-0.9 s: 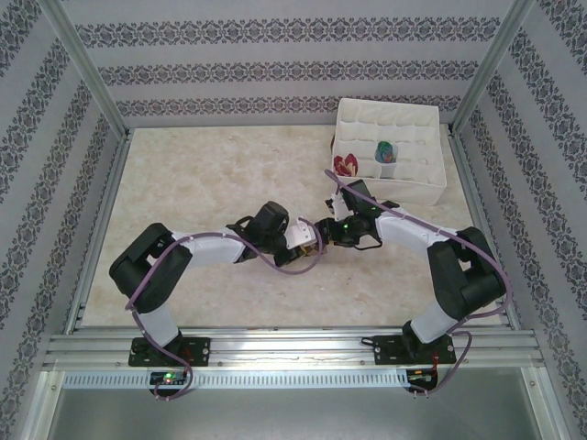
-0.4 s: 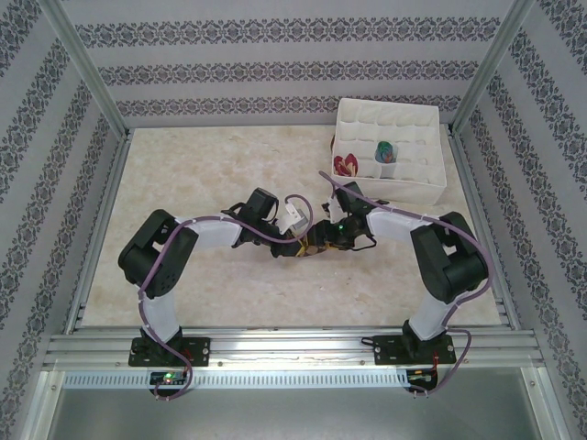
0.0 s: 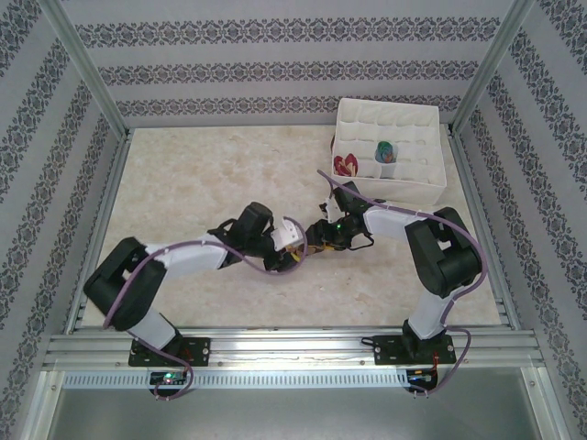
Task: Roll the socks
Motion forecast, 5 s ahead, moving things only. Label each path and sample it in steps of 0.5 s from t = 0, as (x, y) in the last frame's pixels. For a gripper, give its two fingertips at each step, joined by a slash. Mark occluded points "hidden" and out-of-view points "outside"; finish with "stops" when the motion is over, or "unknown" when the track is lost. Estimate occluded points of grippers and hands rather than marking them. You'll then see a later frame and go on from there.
brown argyle socks: (306, 248) (306, 242) (308, 239) (311, 238) (315, 239) (315, 239) (313, 239) (312, 231) (344, 189) (384, 158) (405, 150)
robot's left gripper: (294, 246)/(299, 260) (298, 239)/(301, 257) (303, 244)/(304, 247) (305, 240)/(305, 241) (307, 239)/(308, 241) (307, 239)/(308, 241) (309, 241)/(309, 242) (301, 238)/(305, 244) (302, 218)/(307, 228) (325, 166)/(331, 172) (336, 168)/(343, 174)
robot's right gripper: (307, 244)/(320, 247) (307, 244)/(320, 247) (308, 241)/(323, 246) (314, 231)/(331, 236) (316, 229)/(332, 238) (312, 230)/(328, 241) (312, 232)/(321, 241) (310, 228)/(312, 229) (341, 184)/(344, 184) (399, 143)/(402, 143) (412, 140)/(415, 140)

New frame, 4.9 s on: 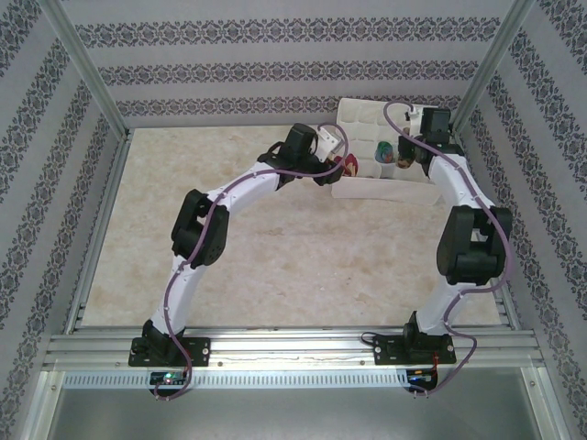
robot's left gripper: (333, 165)/(341, 171) (336, 171)/(343, 177) (337, 170)/(344, 176) (337, 170)/(344, 176) (336, 169)/(344, 175) (333, 166)/(342, 173) (299, 155)/(322, 173) (247, 182)/(275, 198) (192, 201)/(223, 209) (172, 208)/(204, 210) (181, 210)/(211, 214)
robot's right gripper: (408, 142)/(412, 142) (411, 136)/(414, 136) (407, 145)/(410, 145) (402, 157)/(410, 155) (398, 154)/(417, 151) (402, 132)/(423, 130) (398, 155)/(424, 153) (386, 186)/(420, 187) (376, 211)/(406, 211) (371, 204)/(402, 203) (377, 200)/(407, 197)

